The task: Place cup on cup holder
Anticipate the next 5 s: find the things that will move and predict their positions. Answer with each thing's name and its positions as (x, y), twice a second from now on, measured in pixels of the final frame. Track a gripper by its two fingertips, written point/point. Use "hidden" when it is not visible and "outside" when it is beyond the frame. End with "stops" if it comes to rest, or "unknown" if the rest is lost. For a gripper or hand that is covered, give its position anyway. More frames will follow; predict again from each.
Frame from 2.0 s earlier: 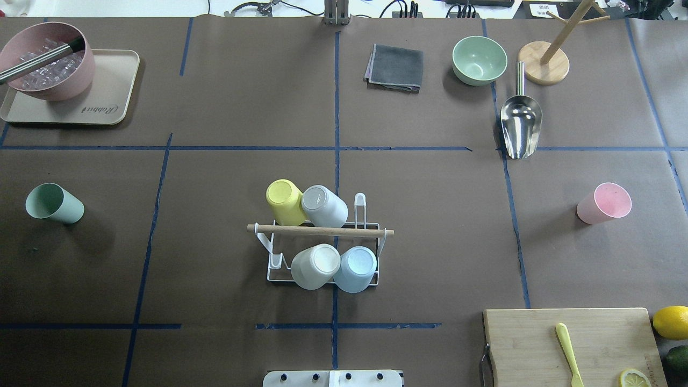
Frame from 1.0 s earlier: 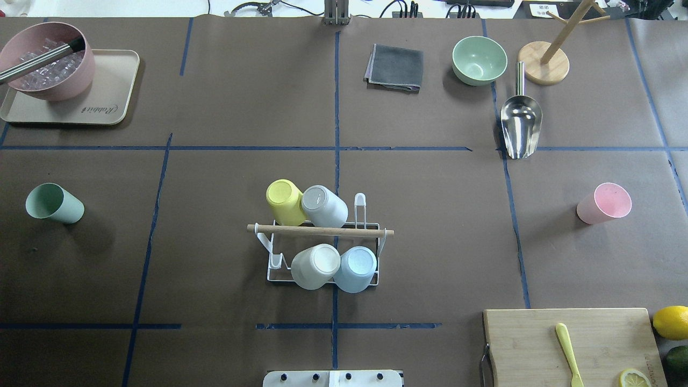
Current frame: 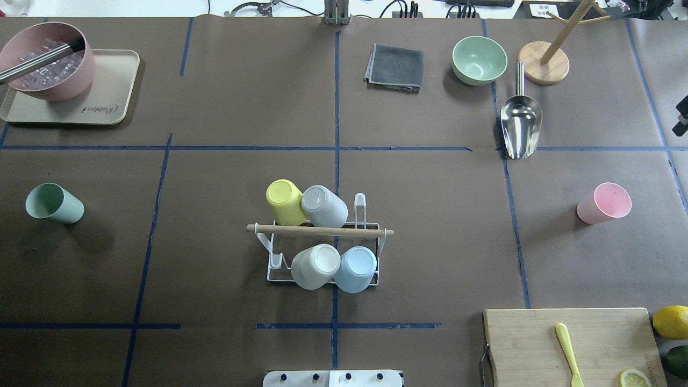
pink cup: (604, 203) (604, 203) (604, 203) (604, 203) (604, 203) (604, 203) (604, 203) (607, 203) (611, 196) (615, 184) (618, 172)
robot's left gripper: outside outside (8, 161)/(49, 172) (26, 175)/(66, 183) (31, 174)/(70, 181) (41, 178)/(79, 185) (46, 194)/(84, 201) (43, 204)/(81, 211) (44, 213)/(82, 220) (40, 217)/(78, 223) (42, 221)/(73, 227)
robot's right gripper: (678, 134)/outside (644, 109)/(687, 113) (608, 135)/(651, 137) (592, 170)/(633, 168) (593, 178)/(631, 177) (585, 183)/(624, 183) (581, 200)/(619, 201) (581, 211)/(618, 211) (580, 213)/(615, 213) (582, 213)/(610, 213) (592, 188)/(620, 188)

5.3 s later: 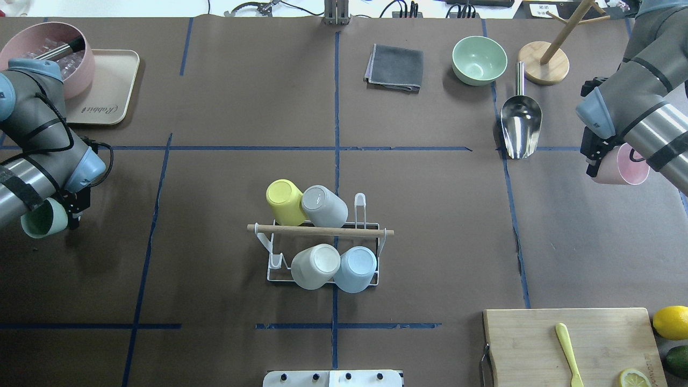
green cup: (48, 217) (45, 201) (67, 173) (109, 147) (142, 120) (162, 107) (187, 116) (225, 181) (262, 245) (267, 272) (263, 253)
pink cup: (620, 166) (613, 144) (599, 117) (585, 100) (568, 81) (545, 60) (513, 55) (457, 55) (402, 56) (372, 63) (360, 93)
robot's left gripper: (43, 225)/(72, 228) (40, 211)/(70, 213) (71, 177)/(96, 181) (116, 150)/(136, 160) (153, 117)/(168, 132) (168, 98)/(176, 123) (202, 108)/(211, 140) (269, 149)/(280, 186) (287, 220)/(297, 261) (284, 251)/(293, 291) (273, 223)/(285, 262)
robot's right gripper: (591, 177)/(619, 176) (580, 156)/(607, 152) (568, 125)/(591, 118) (556, 110)/(577, 100) (535, 87)/(556, 76) (518, 72)/(535, 58) (489, 67)/(501, 47) (453, 60)/(463, 36) (382, 64)/(397, 39) (345, 65)/(363, 45) (332, 102)/(349, 81)

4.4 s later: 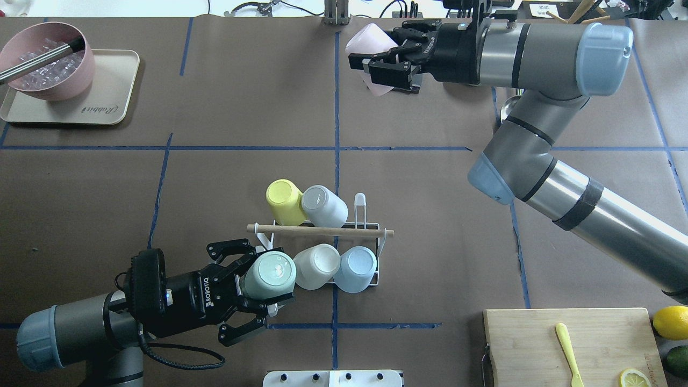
green cup: (268, 276) (264, 257) (265, 244) (273, 247) (272, 246) (271, 253) (272, 265) stops
pink cup: (374, 57) (362, 87) (348, 118) (334, 153) (334, 180) (346, 191) (350, 204) (353, 214) stops
robot's left gripper: (285, 253)/(295, 293) (274, 226)/(286, 266) (280, 222)/(293, 258) (285, 226)/(297, 261) (284, 225)/(296, 260) (276, 217)/(293, 265) (274, 212)/(291, 261) (256, 172)/(277, 221) (238, 128)/(264, 173) (221, 95)/(253, 128) (173, 75)/(207, 103)
robot's right gripper: (350, 63)/(367, 41) (333, 94)/(350, 73) (326, 129)/(342, 103) (308, 170)/(322, 142) (312, 194)/(325, 166) (329, 206)/(340, 176) (326, 220)/(337, 190) (331, 228)/(345, 187) (342, 199)/(356, 158) (364, 149)/(378, 111) (382, 100)/(401, 70)

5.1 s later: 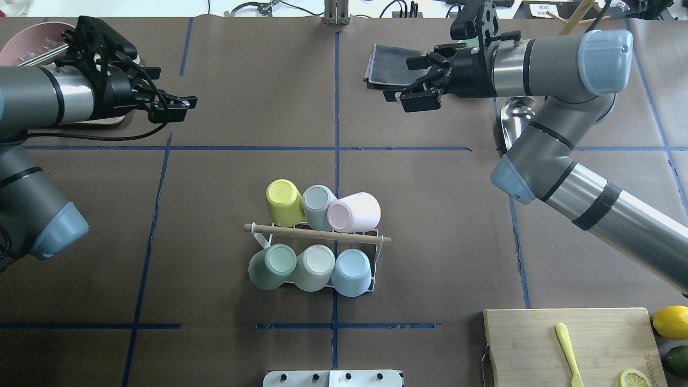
robot's left gripper: (161, 75)/(194, 102) (111, 88)/(147, 108) (14, 106)/(54, 128) outside outside outside outside outside outside stops
robot's right gripper: (385, 95)/(406, 66) (402, 85)/(430, 63) (435, 96)/(466, 78) (472, 111)/(503, 94) (528, 107)/(561, 93) (597, 105)/(635, 99) (657, 125)/outside outside outside outside outside

